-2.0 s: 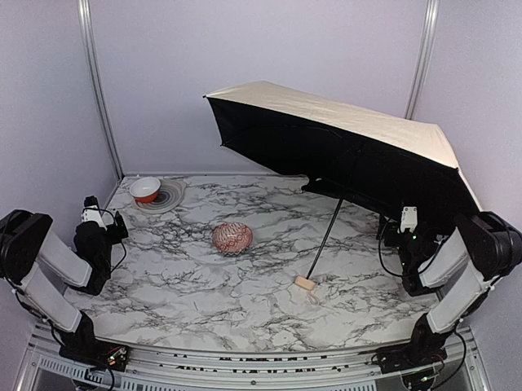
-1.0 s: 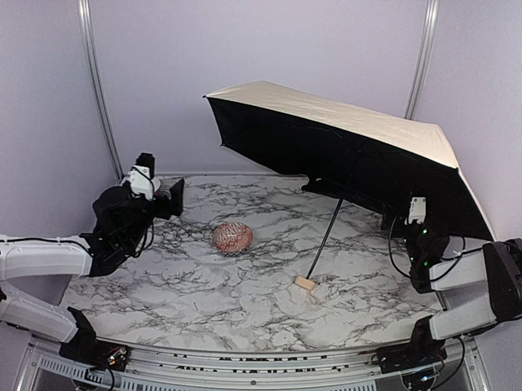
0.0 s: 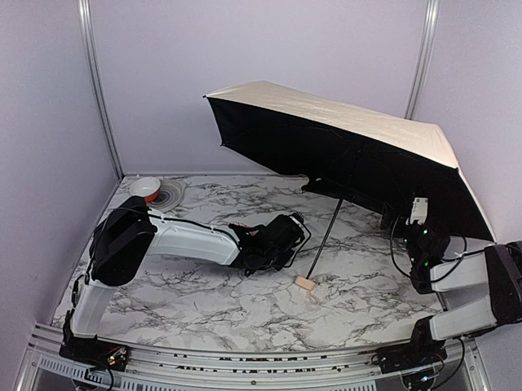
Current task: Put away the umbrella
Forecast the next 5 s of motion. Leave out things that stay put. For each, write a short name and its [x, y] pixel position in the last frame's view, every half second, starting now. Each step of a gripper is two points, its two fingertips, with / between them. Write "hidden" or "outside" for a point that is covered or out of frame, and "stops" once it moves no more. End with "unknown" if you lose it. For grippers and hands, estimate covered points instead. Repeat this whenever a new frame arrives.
cream umbrella with black lining: [349, 163] [349, 163] [349, 163] [349, 163] [349, 163] [348, 163] [346, 162] [341, 158] [336, 156] [325, 154] [305, 144]
red patterned bowl: [232, 238] hidden [205, 219] hidden [173, 210] stops
robot's left gripper: [273, 240]/[280, 246] [257, 237]/[262, 241] [225, 234]/[229, 236] [195, 222]/[199, 223] [192, 224]/[198, 226] [222, 215]/[242, 225] [244, 235]/[264, 249] [272, 230]/[298, 246] [291, 234]/[315, 250] [302, 238]/[303, 238] [287, 237]/[288, 237]
robot's right gripper: [384, 203]/[413, 204] [386, 203]/[414, 205] [386, 204]/[414, 206] [386, 204]/[415, 206] [377, 202]/[402, 201] [346, 195]/[365, 192] [342, 185]/[346, 186] [338, 179]/[340, 180] [326, 171]/[329, 172] [322, 170]/[325, 170] [310, 162]/[329, 159]

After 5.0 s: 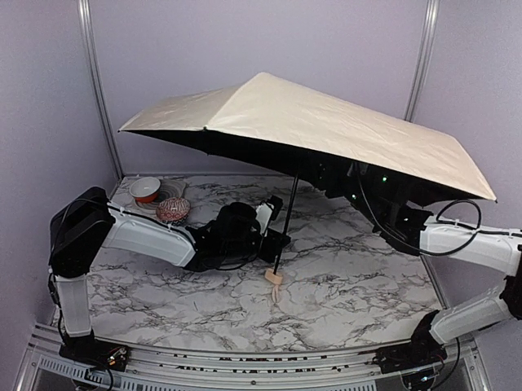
cream umbrella with black lining: [306, 146] [295, 122] [300, 127] [301, 125] [301, 124] [301, 122] [300, 126] [300, 134] [300, 146] [302, 140] [303, 135]
robot's left gripper: [288, 239]/[289, 240] [295, 231]/[296, 231] [300, 252]/[301, 253] [306, 251]/[306, 252] stops
robot's right gripper: [312, 159]/[329, 158] [314, 175]/[335, 160] [308, 144]/[321, 131] [312, 127]/[316, 121] [312, 109]/[311, 107] [310, 103]/[309, 103] [306, 106]/[306, 106] [305, 108]/[303, 108] [317, 111]/[314, 109] [304, 109]/[302, 108] [305, 108]/[302, 108]

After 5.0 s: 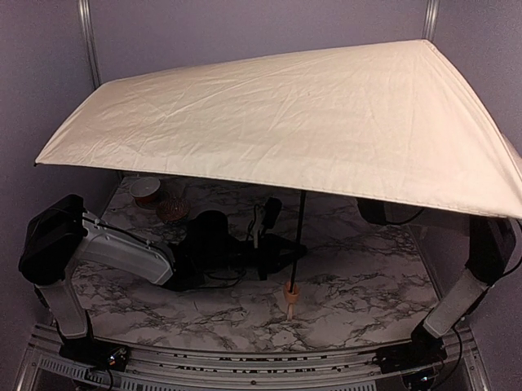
cream umbrella with black lining: [303, 136] [303, 130] [304, 123] [304, 121] [303, 129] [301, 129] [298, 127] [302, 131] [305, 131] [305, 131] [304, 137]
robot's left gripper: [306, 250]/[306, 251] [307, 249]/[307, 249] [309, 246]/[309, 247] [308, 246]/[309, 247] [308, 245]/[308, 246] [306, 243]/[307, 244] [296, 232]/[297, 233] [291, 234]/[292, 235] stops
robot's right gripper: [305, 108]/[302, 108] [310, 104]/[308, 103] [311, 102]/[309, 101] [309, 102]/[308, 101] [307, 101]/[307, 101] [307, 101]/[307, 101] [306, 107]/[316, 109] [296, 113]/[313, 114] [296, 112]/[310, 114] [298, 110]/[312, 111] [304, 106]/[309, 106]

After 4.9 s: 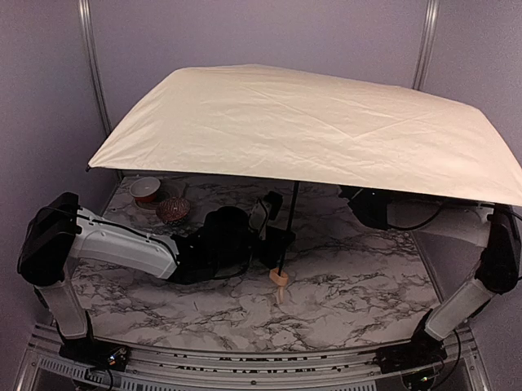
cream umbrella with black lining: [303, 139] [305, 129] [306, 128] [307, 128] [308, 128] [308, 127] [307, 127] [304, 124] [301, 122] [298, 118] [297, 129]
robot's left gripper: [292, 236]/[293, 236] [293, 235]/[294, 236] [292, 235]/[293, 236] [292, 236]/[293, 236] [292, 236]/[294, 236] [293, 236]/[294, 237] [293, 236]/[294, 236] [293, 236]/[294, 236] [293, 234]/[294, 234] [296, 234]/[297, 234] [301, 251]/[302, 252]
robot's right gripper: [304, 106]/[309, 107] [301, 106]/[313, 107] [301, 111]/[315, 113] [302, 113]/[314, 114] [303, 109]/[317, 111] [307, 108]/[312, 109] [304, 110]/[314, 111] [305, 110]/[310, 111] [301, 110]/[310, 111] [298, 110]/[313, 108] [292, 129]/[300, 121]

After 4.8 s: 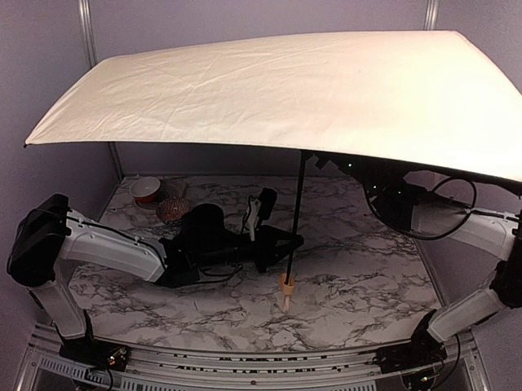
cream umbrella with black lining: [297, 115] [296, 154] [293, 200] [291, 216] [289, 228] [290, 226] [294, 220] [293, 220] stops
robot's left gripper: [301, 239]/[302, 240] [300, 262]/[300, 263] [298, 267]/[298, 268] [298, 265]/[298, 266] [302, 233]/[307, 242] [309, 235]/[309, 236] stops
robot's right gripper: [289, 120]/[302, 113] [295, 134]/[298, 128] [297, 155]/[296, 146] [300, 158]/[299, 155] [299, 157]/[299, 155] [300, 155]/[299, 154] [312, 131]/[312, 125] [312, 119]/[311, 114] [312, 114]/[312, 113] stops

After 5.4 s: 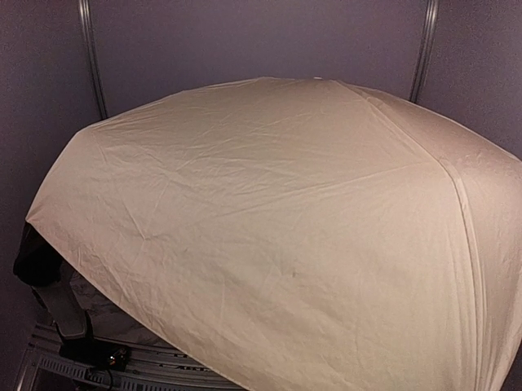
cream umbrella with black lining: [290, 226] [291, 223] [294, 205] [295, 172] [292, 171] [293, 196] [294, 204] [297, 202] [298, 209] [298, 201] [299, 206]
robot's right gripper: [314, 116]/[313, 113] [313, 117]/[312, 115] [314, 118]/[314, 116] [313, 120]/[313, 117] [308, 130]/[308, 123] [321, 117]/[324, 111] [315, 115]/[316, 111] [317, 111]/[317, 108] stops

